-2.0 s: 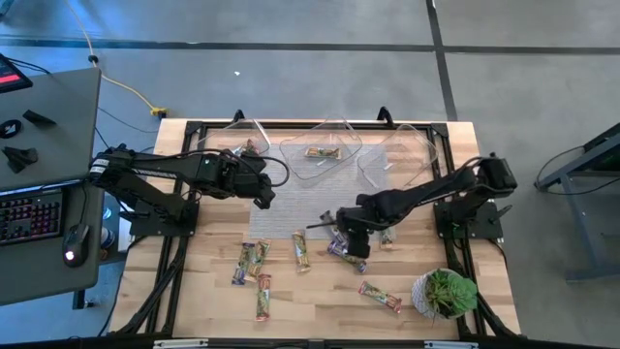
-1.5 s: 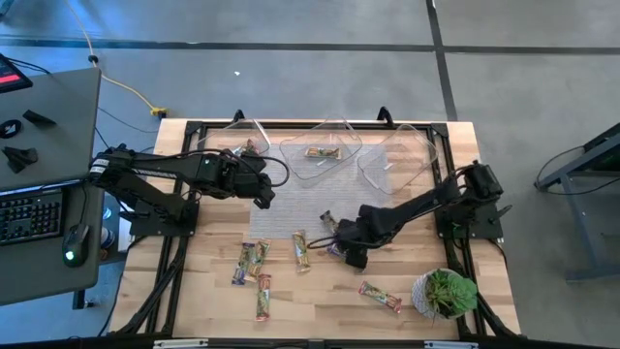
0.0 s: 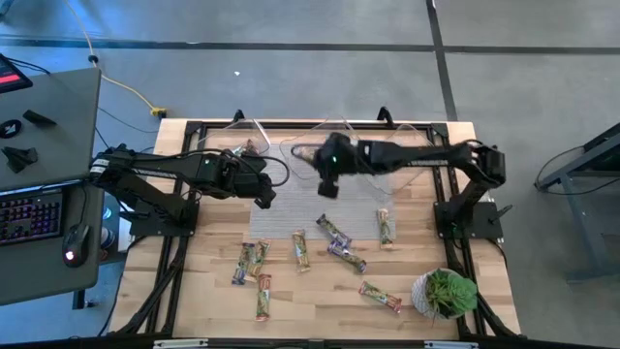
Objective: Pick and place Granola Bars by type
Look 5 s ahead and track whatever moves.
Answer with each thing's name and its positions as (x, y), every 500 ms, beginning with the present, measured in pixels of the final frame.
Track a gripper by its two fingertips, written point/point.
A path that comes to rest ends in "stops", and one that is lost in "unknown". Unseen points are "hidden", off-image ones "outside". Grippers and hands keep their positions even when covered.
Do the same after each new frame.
robot's right gripper: (316, 168)/(317, 162) (314, 152)/(317, 147) (316, 160)/(317, 154) (314, 158)/(316, 148) (330, 195)/(329, 183) (372, 239)/(377, 229) (386, 230)/(394, 224) (373, 230)/(380, 223) (375, 223)/(384, 218) (377, 220)/(386, 215) (371, 219)/(379, 214)

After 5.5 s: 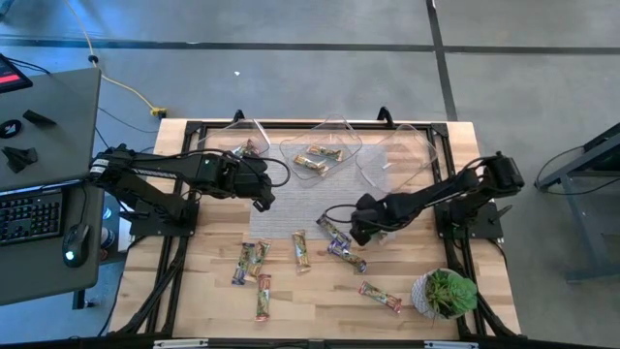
green and gold granola bar: (378, 227) (325, 187) (321, 142) (325, 144) (331, 148) stops
robot's left gripper: (256, 174)/(262, 181) (257, 174)/(263, 181) (257, 174)/(263, 181) (256, 173)/(263, 180) (256, 174)/(263, 181) (257, 175)/(263, 182) (257, 180)/(264, 186) (255, 224)/(261, 230) (248, 248)/(255, 255) (232, 243)/(237, 250) (258, 260)/(263, 268)
robot's right gripper: (365, 221)/(368, 218) (324, 189)/(325, 186) (320, 145)/(322, 143) (324, 147)/(326, 144) (309, 166)/(311, 159) (304, 247)/(301, 239) (304, 257)/(300, 251) (298, 239)/(296, 232) (302, 231)/(300, 223) (323, 231)/(321, 223) (342, 224)/(341, 216)

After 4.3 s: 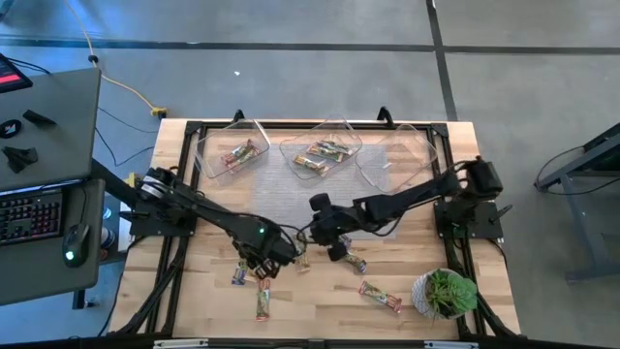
robot's left gripper: (244, 251)/(250, 259) (239, 253)/(244, 261) (261, 251)/(267, 258) (229, 236)/(236, 243) (220, 232)/(227, 239) (251, 250)/(257, 255) (257, 253)/(263, 258) (260, 241)/(267, 246) (258, 242)/(265, 247) (260, 244)/(262, 245) (274, 247)/(275, 247)
robot's right gripper: (310, 235)/(307, 228) (342, 225)/(340, 217) (344, 227)/(343, 219) (345, 228)/(344, 220) (345, 228)/(344, 220) (345, 228)/(343, 220) (344, 228)/(343, 219) (344, 228)/(343, 219) (344, 228)/(343, 219) (344, 226)/(343, 218) (342, 216)/(341, 208)

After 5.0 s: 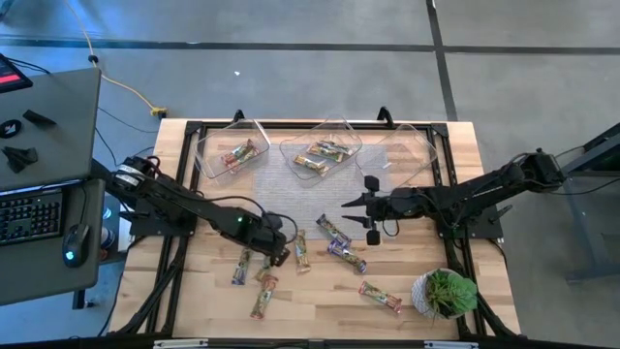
green and gold granola bar: (266, 264) (280, 252) (303, 190) (303, 156) (303, 157) (307, 165) (310, 170) stops
robot's left gripper: (274, 247)/(275, 247) (285, 237)/(285, 237) (311, 198)/(311, 198) (317, 137)/(317, 137) (310, 147)/(310, 147) (310, 151)/(310, 151) (319, 139)/(325, 146) (312, 123)/(317, 131) (296, 134)/(301, 144) (291, 142)/(296, 152) (281, 159)/(285, 171)
robot's right gripper: (342, 216)/(341, 208) (342, 222)/(341, 214) (342, 222)/(341, 214) (344, 223)/(343, 215) (345, 224)/(344, 216) (345, 224)/(344, 216) (345, 225)/(344, 216) (323, 250)/(320, 242) (307, 270)/(302, 263) (305, 259)/(300, 252) (306, 257)/(299, 249)

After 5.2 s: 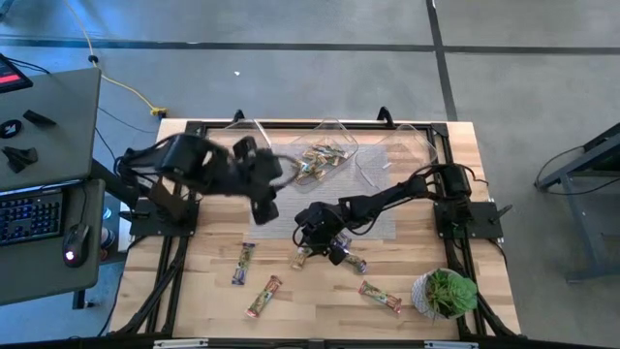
green and gold granola bar: (304, 249) (304, 249) (303, 249) (299, 249) (301, 250) (303, 250) (302, 250) (296, 235) (308, 175) (316, 151) (317, 153)
robot's left gripper: (280, 174)/(284, 187) (266, 199)/(273, 209) (250, 216)/(259, 223) (251, 215)/(259, 222) (253, 218)/(262, 225) (253, 220)/(261, 226) (253, 220)/(261, 226) (252, 222)/(261, 228) stops
robot's right gripper: (307, 257)/(300, 248) (307, 256)/(300, 247) (306, 261)/(299, 253) (302, 260)/(296, 253) (296, 256)/(290, 248) (303, 261)/(296, 255) (301, 261)/(296, 256) (293, 243)/(291, 241) (297, 181)/(297, 180) (311, 142)/(311, 140) (312, 152)/(314, 146)

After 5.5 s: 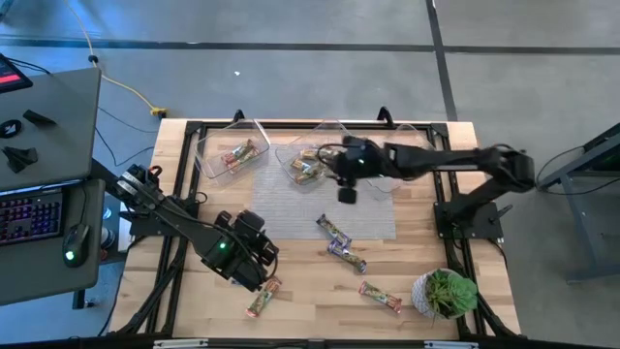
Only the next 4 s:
robot's left gripper: (256, 224)/(264, 230) (228, 232)/(238, 236) (248, 265)/(256, 269) (252, 265)/(260, 270) (236, 257)/(245, 262) (234, 255)/(245, 261) (239, 259)/(254, 267) (247, 261)/(255, 265) (267, 257)/(271, 260)
robot's right gripper: (327, 177)/(327, 169) (345, 210)/(345, 202) (343, 212)/(344, 205) (343, 213)/(343, 206) (342, 213)/(343, 206) (342, 213)/(342, 206) (341, 213)/(341, 205) (340, 217)/(340, 209) (318, 223)/(319, 216)

